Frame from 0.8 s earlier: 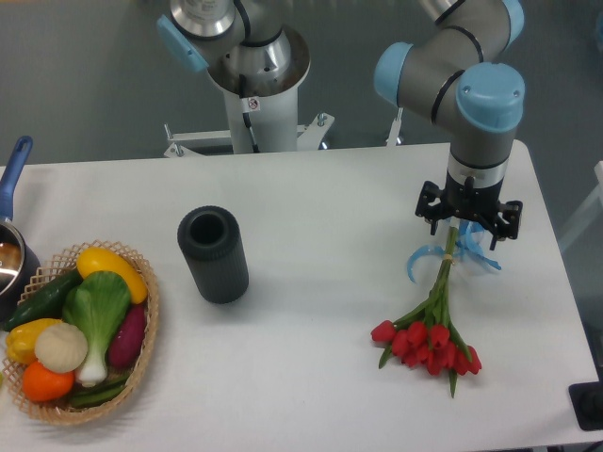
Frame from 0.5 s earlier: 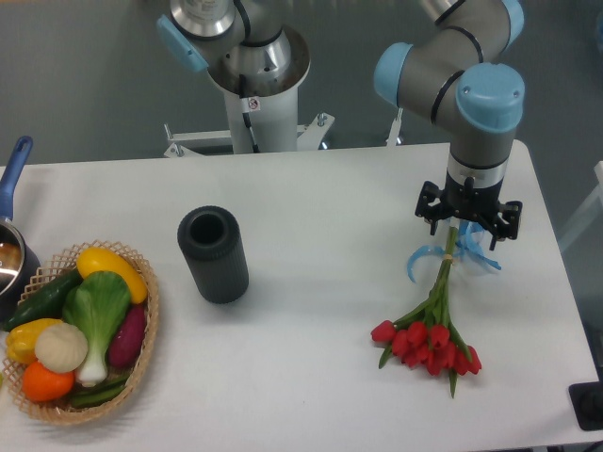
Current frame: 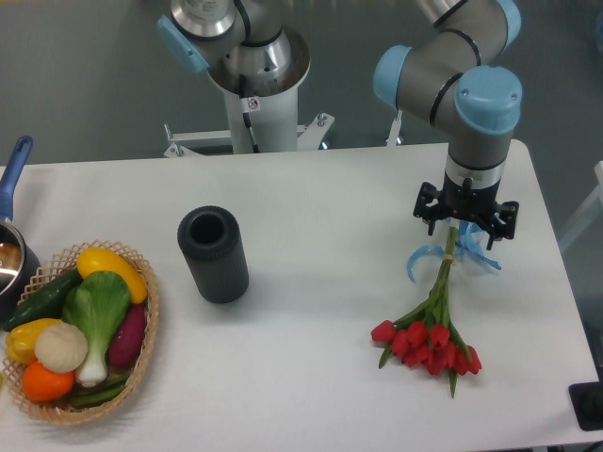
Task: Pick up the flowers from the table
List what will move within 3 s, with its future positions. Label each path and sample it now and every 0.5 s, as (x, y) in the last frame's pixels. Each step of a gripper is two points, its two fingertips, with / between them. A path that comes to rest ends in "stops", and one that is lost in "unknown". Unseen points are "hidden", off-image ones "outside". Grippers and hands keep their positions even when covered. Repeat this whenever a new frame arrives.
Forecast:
bunch of red tulips: (430, 330) (430, 330) (430, 330) (426, 328) (432, 323) (449, 311) (463, 303)
robot gripper: (430, 235)/(489, 250) (425, 246)/(481, 260) (416, 266)/(468, 282) (427, 280)/(452, 287) (439, 277)/(452, 281) (456, 260)/(470, 263) (470, 247)/(484, 250)

